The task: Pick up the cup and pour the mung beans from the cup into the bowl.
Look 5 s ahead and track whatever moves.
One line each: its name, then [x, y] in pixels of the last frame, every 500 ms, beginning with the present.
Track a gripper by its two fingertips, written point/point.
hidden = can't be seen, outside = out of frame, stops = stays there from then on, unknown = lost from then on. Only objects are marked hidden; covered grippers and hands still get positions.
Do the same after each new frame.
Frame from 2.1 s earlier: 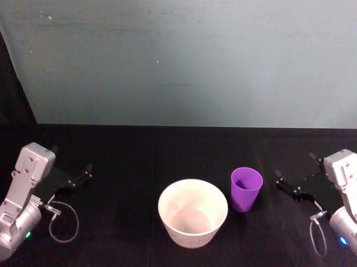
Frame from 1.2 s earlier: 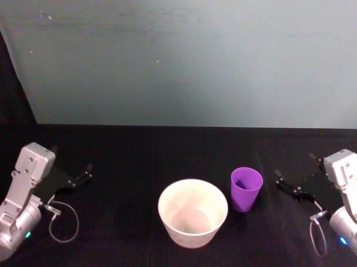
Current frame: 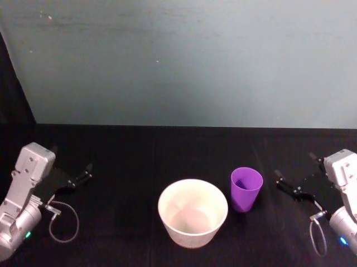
purple cup: [246, 189] [246, 189] [246, 189] [246, 189] [246, 189] [246, 189] [245, 188] [244, 187] [246, 187] [249, 186] [261, 160]
robot's right gripper: [280, 175]/[311, 159] [278, 180]/[310, 163] [269, 204]/[299, 185] [248, 212]/[276, 193] [239, 200]/[266, 183] [234, 193]/[260, 178] [228, 190]/[253, 175] [227, 188]/[252, 173] [229, 186]/[249, 174] [234, 184]/[253, 172] [252, 153]/[274, 140]

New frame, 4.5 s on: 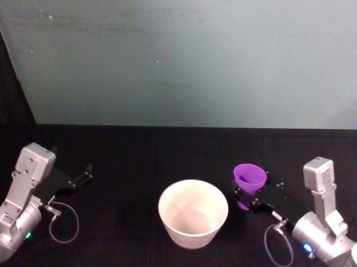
purple cup: [249, 186] [261, 160] [273, 135] [280, 120] stops
robot's right gripper: [234, 184]/[253, 172] [252, 153]/[274, 140] [259, 122]/[282, 109] stops

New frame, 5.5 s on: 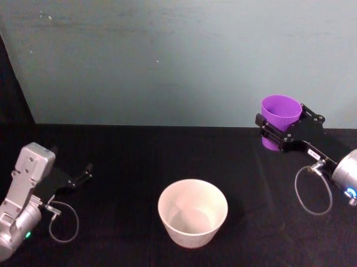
purple cup: [279, 121] [279, 121] [279, 121] [279, 121] [279, 121] [277, 114] [255, 117] [232, 131] [224, 144] [225, 156] [226, 167]
green mung beans: hidden hidden hidden hidden hidden hidden hidden [232, 144] [230, 149] [226, 160] [222, 173]
robot's right gripper: [260, 120]/[284, 107] [261, 120]/[284, 107] [260, 120]/[284, 107] [261, 120]/[284, 107] [261, 120]/[284, 107] [262, 112]/[285, 99] [239, 119]/[260, 102] [219, 144]/[234, 119] [216, 157]/[224, 130] [218, 167]/[220, 141] [219, 177]/[217, 153]

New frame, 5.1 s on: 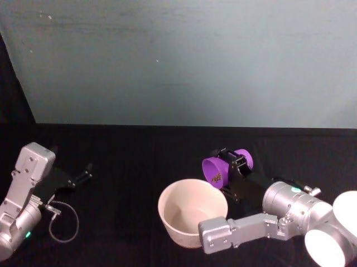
purple cup: [226, 168] [224, 172] [223, 169] [223, 168] [231, 160] [248, 151] [260, 160] [264, 171] [265, 173] [264, 179] [261, 181]
green mung beans: [221, 175] [210, 190] [197, 209] [191, 218] stops
robot's right gripper: [219, 179]/[216, 155] [219, 182]/[212, 161] [219, 179]/[209, 161] [221, 176]/[207, 160] [224, 171]/[213, 154] [241, 159]/[246, 134] [249, 167]/[266, 144] [250, 177]/[268, 159] [250, 177]/[268, 160] [245, 182]/[262, 165] [253, 185]/[267, 171]

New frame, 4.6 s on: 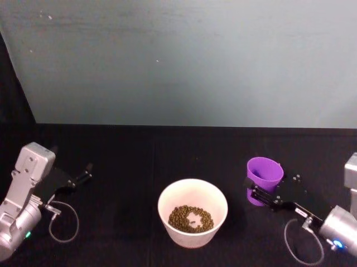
purple cup: [264, 181] [260, 181] [257, 182] [253, 182] [249, 182] [247, 183] [247, 183] [247, 184] stops
robot's right gripper: [248, 182]/[263, 166] [251, 185]/[266, 171] [244, 184]/[260, 171] [238, 181]/[254, 169] [233, 182]/[250, 170] [233, 182]/[249, 171] [230, 185]/[252, 170] [230, 185]/[252, 169] [234, 179]/[257, 163] [248, 164]/[275, 150] [285, 150]/[317, 145]

